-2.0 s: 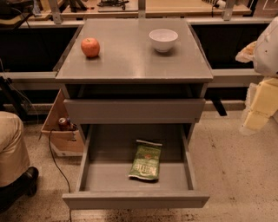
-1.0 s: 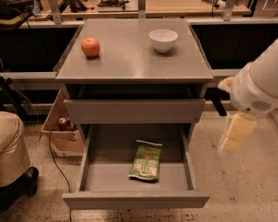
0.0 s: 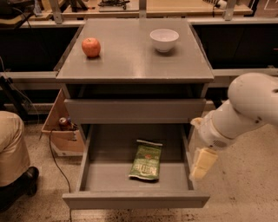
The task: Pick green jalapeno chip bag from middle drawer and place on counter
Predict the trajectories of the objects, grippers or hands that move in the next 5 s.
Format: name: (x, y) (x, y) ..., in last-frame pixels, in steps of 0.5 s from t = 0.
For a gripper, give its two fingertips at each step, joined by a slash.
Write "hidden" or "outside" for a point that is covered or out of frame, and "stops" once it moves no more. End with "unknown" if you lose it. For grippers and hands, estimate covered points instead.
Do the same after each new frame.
robot gripper: (193, 179)/(191, 122) (185, 183)/(183, 127) (175, 184)/(176, 133) (165, 183)/(171, 138) (156, 183)/(165, 141) (148, 177)/(160, 139) (143, 171)/(155, 137) (142, 171)/(154, 137) (140, 168)/(154, 138) (139, 167)/(154, 139) (139, 167)/(153, 141)

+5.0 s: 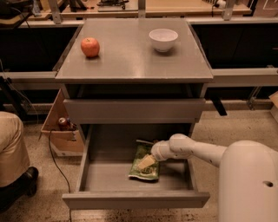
green jalapeno chip bag: (146, 160) (144, 158) (142, 157) (142, 158) (143, 160) (148, 157) (159, 150) (165, 144) (165, 133) (162, 120) (159, 99)
robot gripper: (139, 167)/(153, 141) (139, 161)/(149, 143) (139, 157)/(146, 145) (139, 155)/(145, 147) (141, 157)/(146, 148) (146, 154)/(151, 145) (156, 147)/(162, 138) (163, 141)/(168, 132) (163, 130)/(168, 120) (158, 116)/(163, 105) (157, 96)/(162, 83)

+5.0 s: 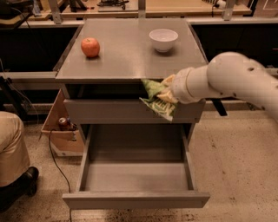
green jalapeno chip bag: (159, 99) (162, 91) (160, 71) (155, 53) (145, 49) (135, 46) (129, 48) (124, 51) (123, 59) (124, 62) (124, 62)
robot gripper: (157, 96)/(162, 83) (159, 88)/(163, 75) (157, 69)/(161, 54) (151, 51)/(155, 36) (141, 47)/(146, 33) (132, 43)/(136, 31) (126, 45)/(130, 33) (121, 47)/(125, 36) (112, 58)/(122, 30) (111, 64)/(128, 17) (124, 61)/(141, 11)

